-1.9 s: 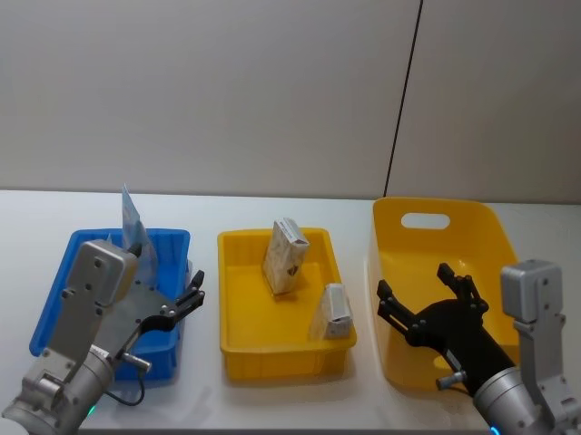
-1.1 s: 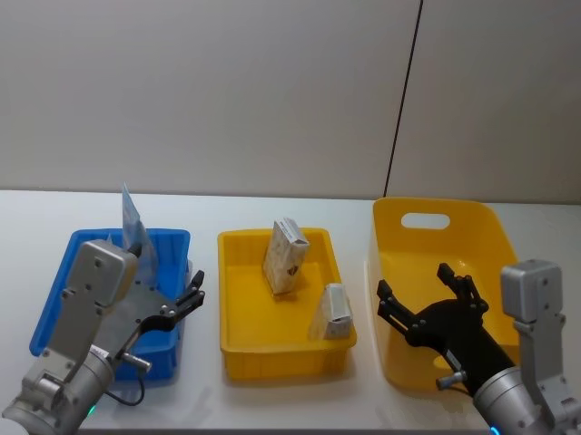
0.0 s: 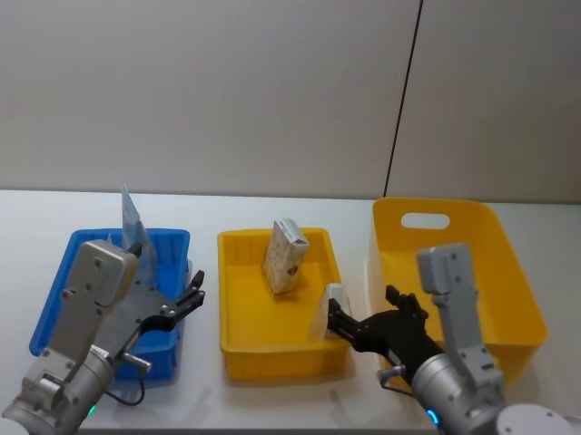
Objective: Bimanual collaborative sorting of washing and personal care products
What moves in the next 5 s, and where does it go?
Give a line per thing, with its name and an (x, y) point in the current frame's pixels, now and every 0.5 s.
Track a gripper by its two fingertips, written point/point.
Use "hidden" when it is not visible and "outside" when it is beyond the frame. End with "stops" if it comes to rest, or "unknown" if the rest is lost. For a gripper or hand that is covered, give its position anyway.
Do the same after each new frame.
small beige carton: (330, 317) (330, 317) (330, 317) (330, 317) (330, 317) (326, 317) (323, 317) (320, 310) (314, 298) (307, 272) (326, 245)
robot's right gripper: (331, 303)/(386, 289) (314, 309)/(369, 300) (309, 306)/(364, 301) (306, 305)/(361, 302) (302, 308)/(355, 306) (305, 309)/(343, 307) (314, 309)/(333, 308) (316, 303)/(333, 302) (305, 276)/(312, 275) (292, 245)/(295, 244) (311, 212)/(314, 211)

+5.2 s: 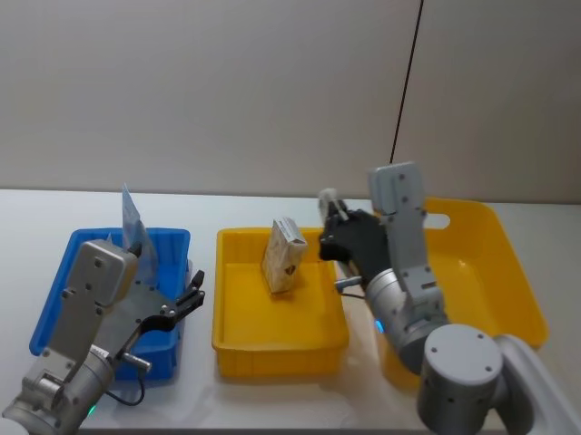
small beige carton: (340, 233) (409, 229) (440, 250) (446, 292) (449, 331) (455, 337) stops
robot's left gripper: (141, 247)/(199, 276) (141, 247)/(199, 276) (141, 247)/(199, 276) (141, 247)/(199, 276) (141, 247)/(199, 276) (128, 244)/(188, 272) (78, 243)/(144, 262) (68, 257)/(132, 271) (71, 271)/(132, 286) (68, 279)/(126, 294) (76, 277)/(131, 293)
robot's right gripper: (331, 204)/(334, 203) (406, 201)/(410, 201) (439, 220)/(450, 219) (426, 227)/(465, 223) (409, 221)/(469, 213) (400, 215)/(460, 205) (397, 213)/(457, 202) stops

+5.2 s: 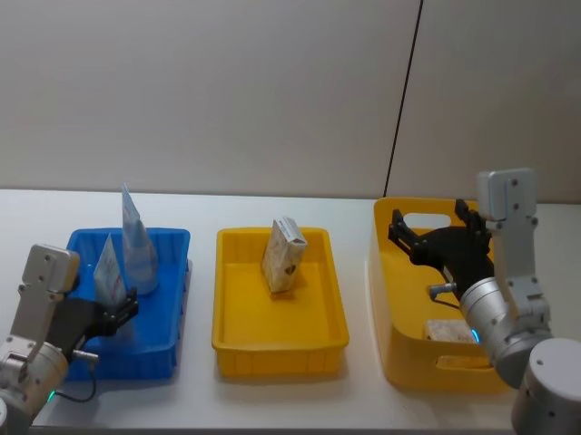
light blue refill pouch: (113, 294) (99, 293) (90, 291) (91, 279) (100, 255) (141, 230) (190, 204) (223, 194) (244, 194) (266, 194) (268, 194)
robot's left gripper: (79, 277)/(133, 293) (87, 285)/(117, 293) (82, 290)/(102, 295) (84, 275)/(101, 279) (96, 250)/(113, 255) (131, 210)/(148, 218) (187, 187)/(203, 197) (245, 185)/(260, 197) (264, 186)/(280, 197) (271, 186)/(286, 198) (272, 186)/(288, 198)
robot's right gripper: (395, 213)/(456, 202) (395, 213)/(456, 202) (395, 213)/(456, 202) (395, 213)/(456, 202) (395, 213)/(456, 202) (395, 213)/(456, 202) (395, 213)/(456, 202) (395, 213)/(455, 202) (379, 222)/(438, 207) (349, 244)/(403, 218) (309, 266)/(357, 229)

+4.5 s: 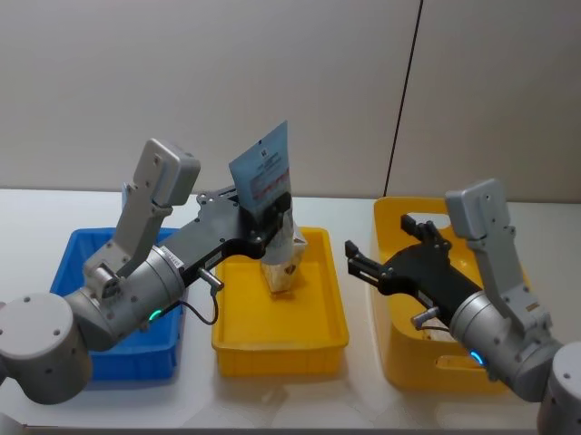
light blue refill pouch: (266, 194) (268, 194) (268, 194) (268, 194) (268, 194) (269, 194) (285, 190) (311, 182) (341, 178) (385, 188) (429, 199)
robot's left gripper: (271, 186)/(286, 198) (272, 186)/(288, 198) (273, 186)/(288, 198) (273, 186)/(288, 198) (273, 186)/(288, 198) (273, 186)/(288, 198) (267, 181)/(296, 202) (257, 173)/(306, 211) stops
robot's right gripper: (349, 244)/(403, 218) (309, 266)/(357, 229) (284, 267)/(329, 227) (261, 262)/(306, 221) (246, 255)/(288, 216) (248, 241)/(277, 215) (246, 234)/(275, 209) (262, 223)/(293, 200) (309, 209)/(341, 192) (358, 206)/(391, 195) (407, 225)/(441, 221)

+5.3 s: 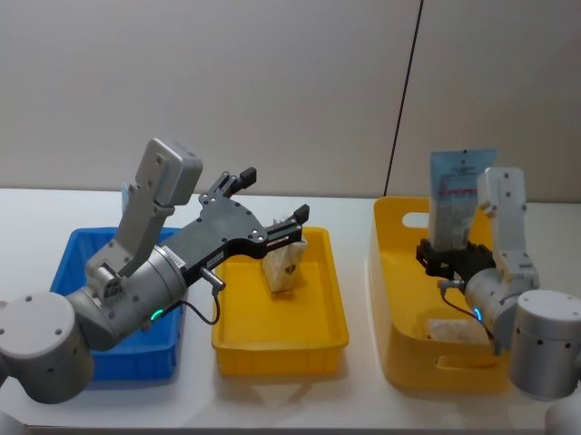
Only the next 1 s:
light blue refill pouch: (456, 205) (448, 261) (413, 292)
robot's right gripper: (424, 241)/(459, 239) (424, 253)/(467, 250) (417, 252)/(471, 249)

